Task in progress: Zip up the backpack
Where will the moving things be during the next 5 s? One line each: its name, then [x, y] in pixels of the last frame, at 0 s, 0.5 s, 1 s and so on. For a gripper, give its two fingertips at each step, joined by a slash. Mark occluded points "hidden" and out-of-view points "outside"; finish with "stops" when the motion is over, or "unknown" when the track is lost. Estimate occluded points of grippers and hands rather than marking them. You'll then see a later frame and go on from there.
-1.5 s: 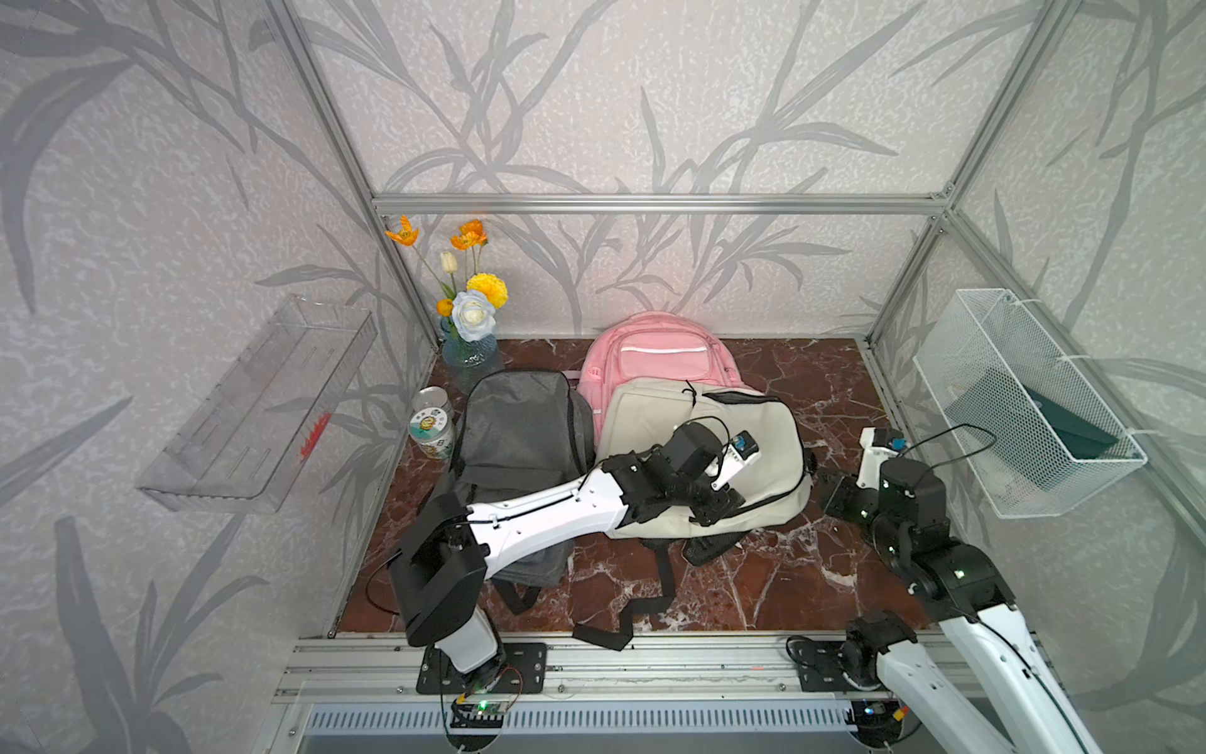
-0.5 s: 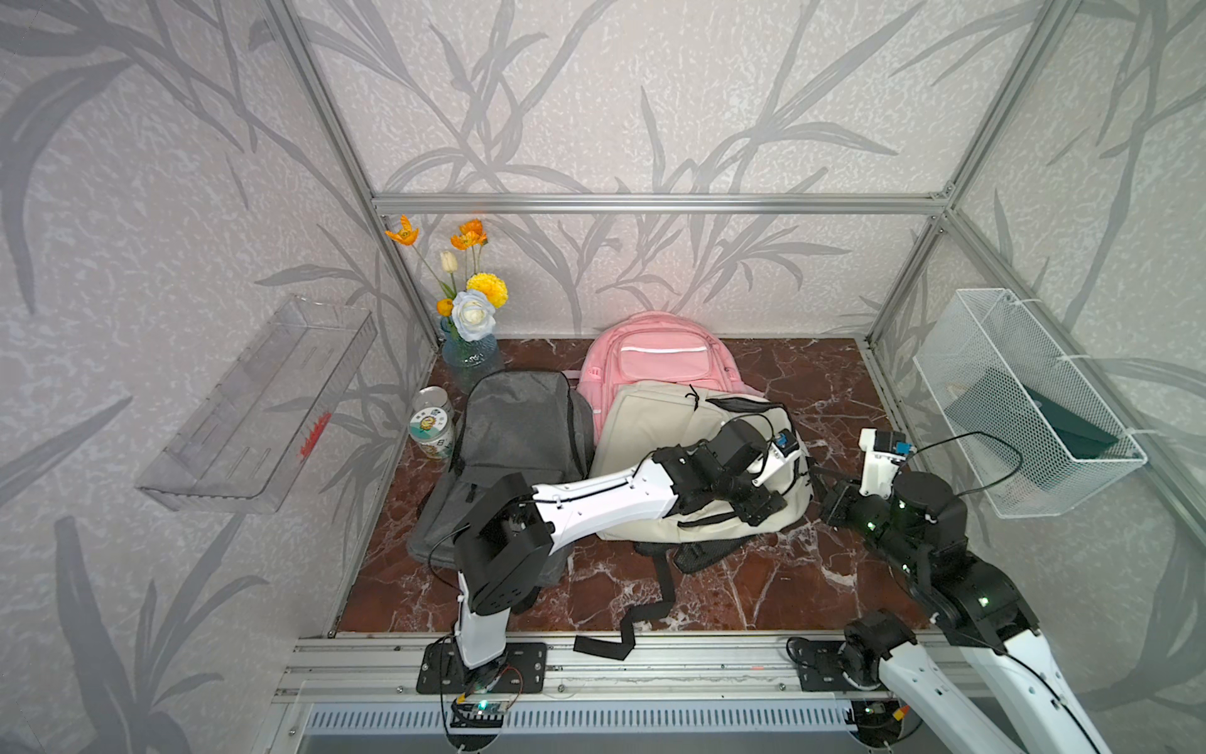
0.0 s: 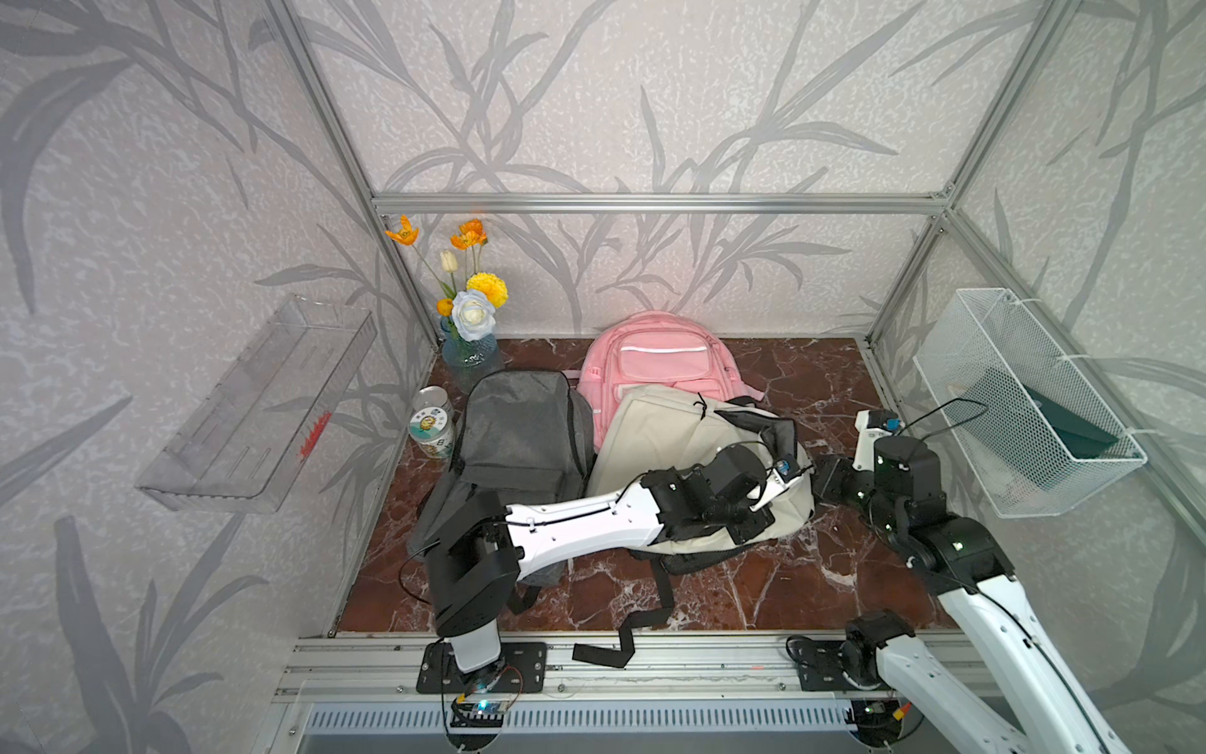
cream backpack: [697, 469] [702, 472] [707, 474] [710, 475] [709, 475] [709, 475] [705, 480] [701, 487] [700, 494] [701, 498] [737, 470]
left gripper: [774, 518]/[767, 528] [784, 514]/[776, 523] [793, 510]/[786, 519] [794, 513]/[786, 523] [781, 529]/[773, 539] [768, 545]/[760, 555] [773, 543]/[766, 553] [784, 537]/[776, 546] [788, 548]/[780, 557] [782, 560]/[775, 570] [778, 505]/[771, 515]
right gripper: [808, 469]/[810, 479] [811, 466]/[813, 475] [814, 462]/[816, 472] [817, 462]/[819, 471] [819, 466]/[822, 475] [821, 470]/[825, 480] [820, 477]/[823, 486] [817, 484]/[820, 494] [817, 482]/[819, 491] [826, 467]/[828, 477] [873, 448]/[867, 476]

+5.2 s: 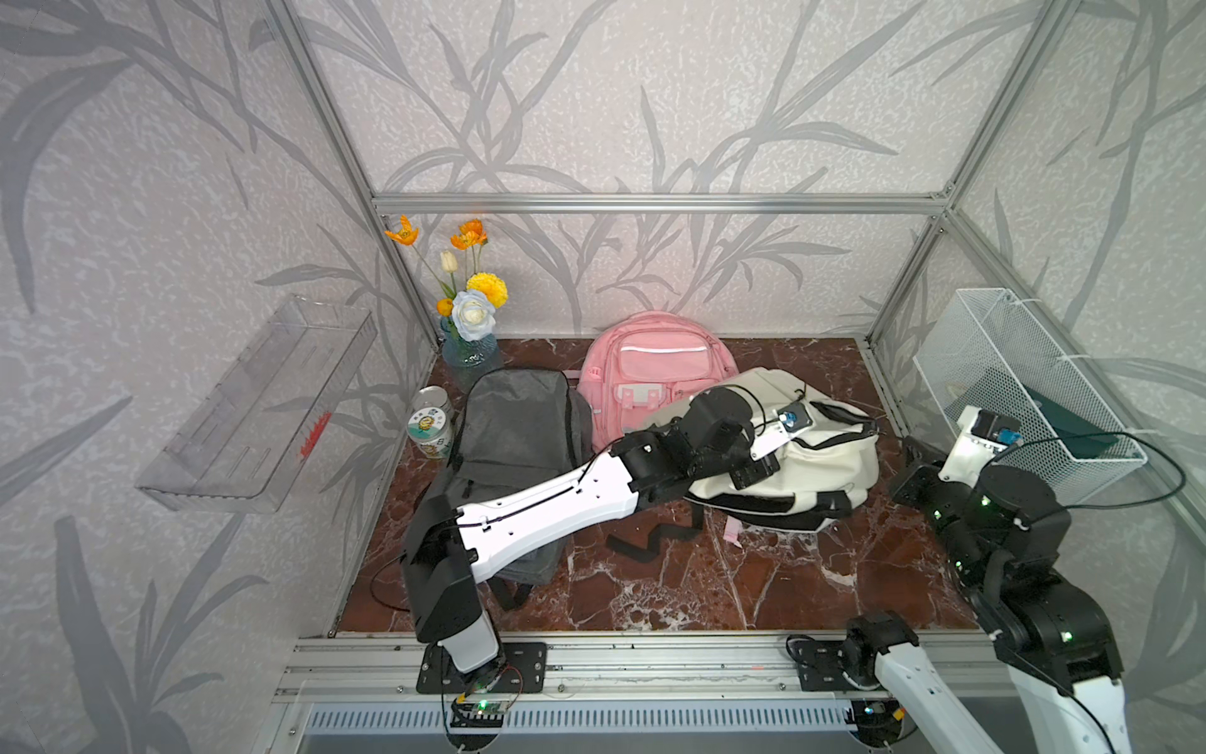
cream backpack: [769, 449] [751, 464] [734, 479] [724, 488] [712, 490] [709, 492] [703, 498] [696, 500] [690, 501] [714, 444] [738, 386]
left gripper: [778, 462]/[771, 471] [781, 486]/[774, 496] [784, 511]/[777, 521] [776, 518]/[769, 528] [737, 533]/[727, 543] [735, 543]/[726, 552] [761, 535]/[752, 545] [739, 552]/[729, 562] [716, 569]/[707, 579] [726, 464]/[717, 468] [735, 359]/[727, 358]
right gripper: [906, 439]/[893, 483] [865, 459]/[858, 489] [824, 478]/[824, 496] [801, 490]/[805, 500] [814, 516]/[818, 528] [782, 490]/[786, 500] [784, 505]/[788, 515] [788, 500]/[788, 516] [791, 494]/[788, 516] [808, 471]/[796, 496] [824, 448]/[805, 476]

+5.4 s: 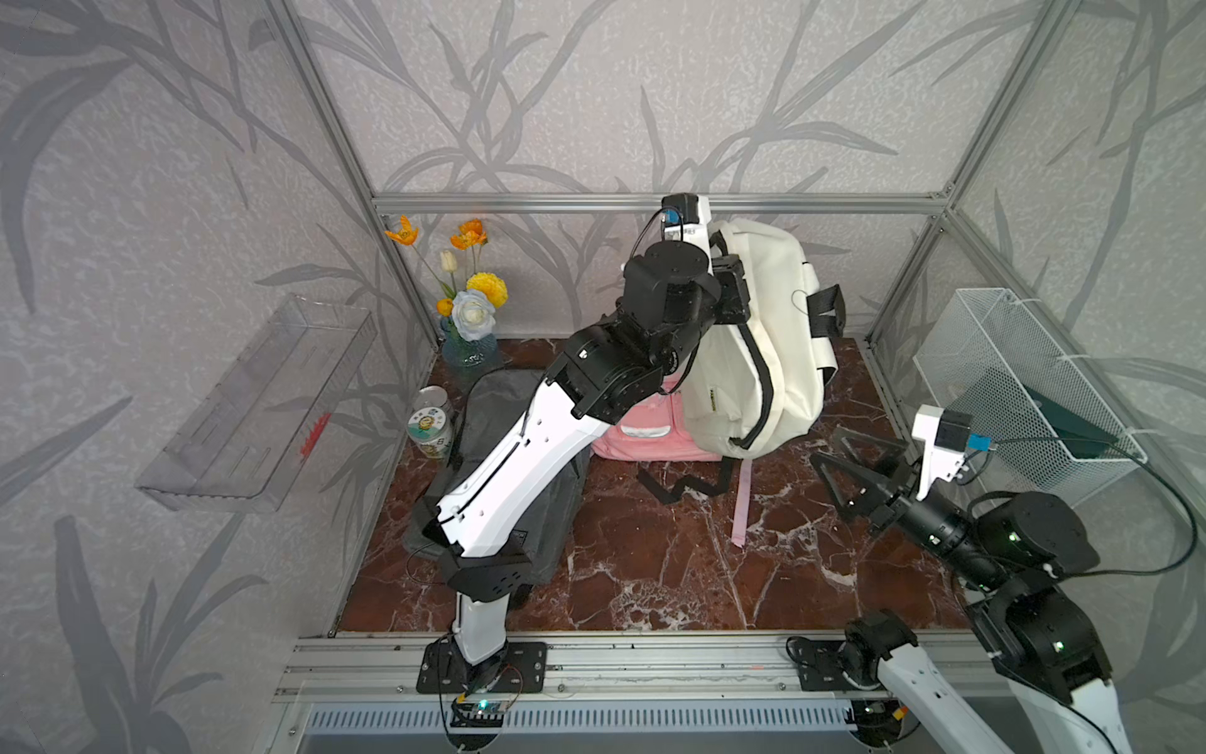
cream backpack: [757, 339] [753, 339] [705, 335] [634, 349] [593, 372] [560, 390] [562, 390] [563, 390] [572, 407] [566, 456] [551, 466]
grey backpack: [509, 471] [509, 471] [509, 471] [509, 471] [509, 471] [509, 471] [509, 471] [509, 471] [506, 474] [490, 483] [484, 487]
left gripper: [742, 275]/[735, 270] [733, 279]/[725, 274] [665, 279]/[647, 271] [593, 289]/[568, 274] [567, 313]/[550, 304] [546, 331]/[535, 328] [544, 330]/[532, 325] [541, 328]/[530, 323] [544, 335]/[534, 328] [598, 340]/[590, 343] [587, 347]/[578, 353]
right gripper: [837, 430]/[812, 460] [792, 426]/[776, 444] [760, 411]/[750, 426] [714, 396]/[706, 411] [670, 384]/[667, 396] [634, 378]/[634, 389] [628, 402]/[629, 411] [623, 425]/[625, 433] [642, 446]/[642, 454] [636, 467]/[638, 476] [616, 461]/[617, 471]

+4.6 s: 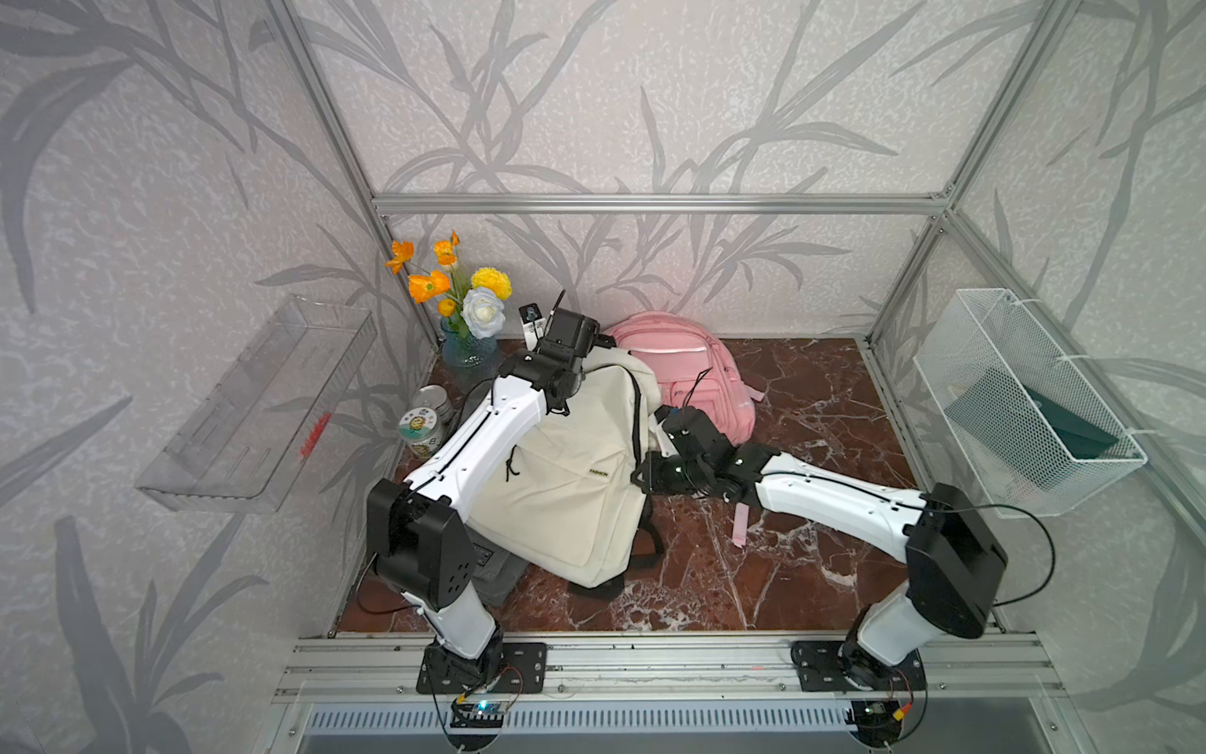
cream backpack: [563, 467] [548, 466] [548, 463] [548, 460] [546, 458] stops
pink backpack: [661, 388] [661, 388] [661, 388] [669, 391] [678, 394] [727, 434] [749, 455] [753, 461] [754, 463] [747, 457] [744, 467]
left gripper: [610, 341]/[603, 347] [581, 349]/[572, 355] [611, 373]/[600, 379] [625, 394]/[615, 400] [631, 413]/[622, 418] [635, 397]/[626, 402] [655, 407]/[645, 411] [686, 434]/[675, 437] [706, 445]/[694, 447] [711, 420]/[700, 424] [718, 423]/[707, 426]
right gripper: [633, 471]/[635, 481] [611, 459]/[613, 468] [696, 409]/[696, 423] [725, 400]/[725, 414] [735, 403]/[735, 417] [786, 459]/[786, 470] [808, 470]/[808, 482] [811, 453]/[809, 465] [806, 440]/[805, 452] [788, 461]/[788, 472] [781, 460]/[781, 472]

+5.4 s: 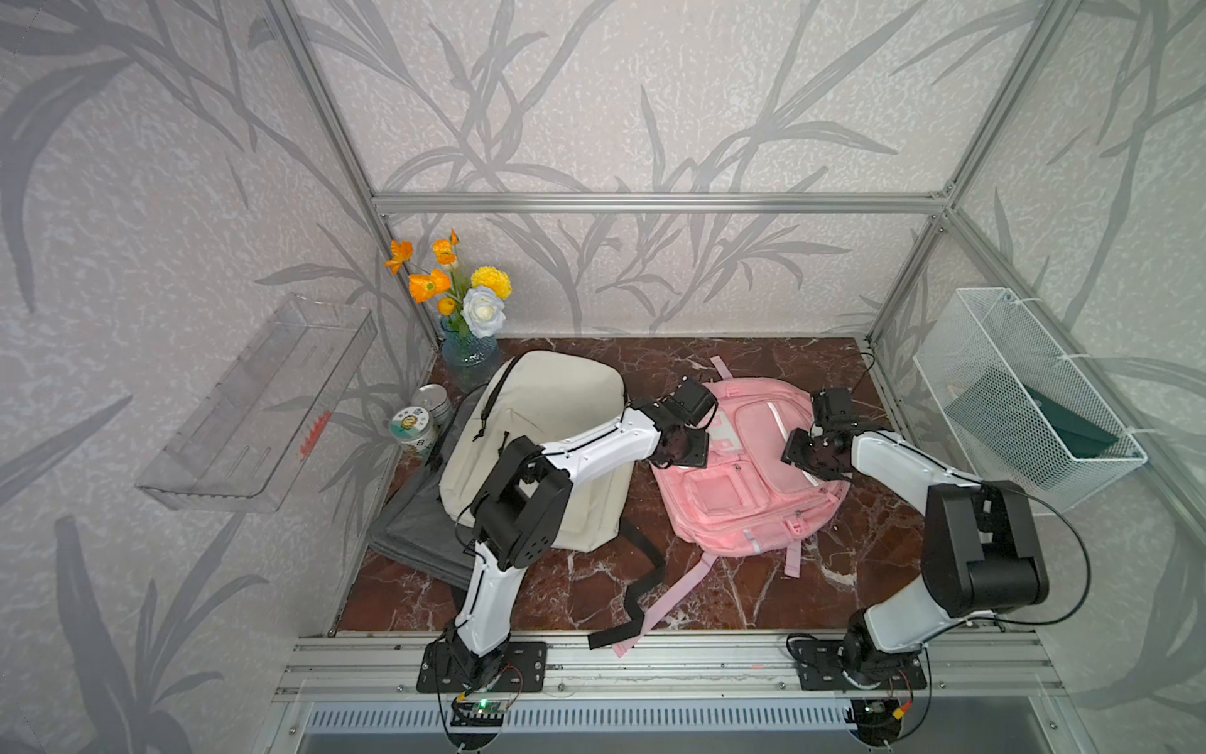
pink backpack: [750, 466] [742, 462] [735, 458] [739, 457] [742, 456] [742, 456] [754, 456] [773, 454] stops
left gripper: [703, 462]/[692, 464] [711, 445]/[700, 448] [720, 428]/[709, 432] [728, 451]/[718, 456] [737, 473]/[727, 481] [737, 470]/[727, 478] [747, 461]/[737, 467] [764, 446]/[754, 452] [732, 453]/[723, 461] [727, 462]/[720, 471] [729, 466]/[721, 476]
right gripper: [786, 447]/[786, 458] [782, 468]/[782, 480] [778, 490]/[778, 501] [774, 505]/[774, 517] [769, 520]/[769, 533] [766, 516]/[766, 529] [761, 515]/[761, 528] [755, 516]/[755, 529] [742, 516]/[742, 529] [732, 518]/[732, 531] [730, 518]/[730, 531]

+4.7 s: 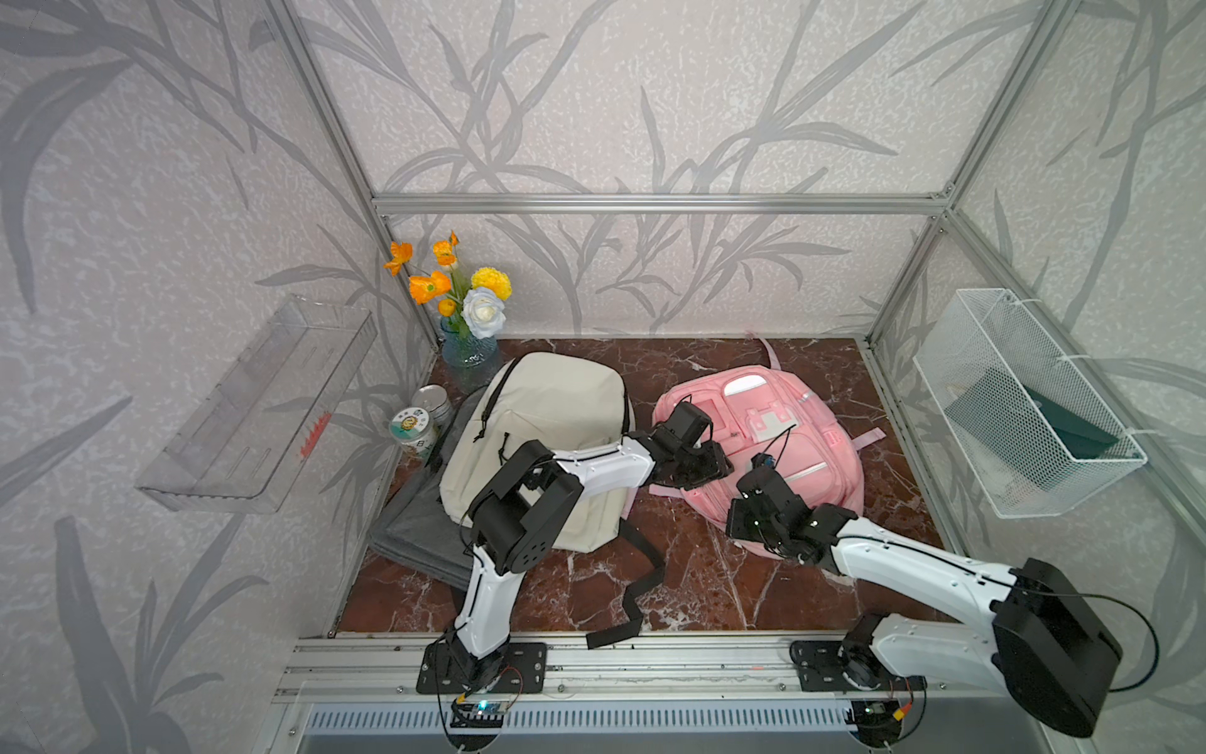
pink backpack: [763, 456] [765, 456] [769, 452] [761, 456] [748, 454] [748, 454] [748, 454] [744, 456] [739, 456] [735, 456] [729, 454]
left gripper: [731, 466]/[724, 475] [727, 467]/[720, 476] [727, 456]/[720, 466] [720, 458]/[712, 467] [699, 481]/[692, 490] [703, 474]/[695, 484] [707, 467]/[699, 477] [700, 470]/[693, 479] [691, 478]/[684, 488] [682, 478]/[674, 487] [671, 471]/[663, 481]
right gripper: [729, 518]/[729, 532] [731, 517]/[731, 530] [744, 516]/[744, 530] [739, 513]/[739, 526] [722, 509]/[722, 522] [731, 509]/[731, 522] [741, 509]/[741, 522] [730, 512]/[730, 525] [721, 510]/[721, 524] [740, 507]/[740, 519] [780, 496]/[780, 507]

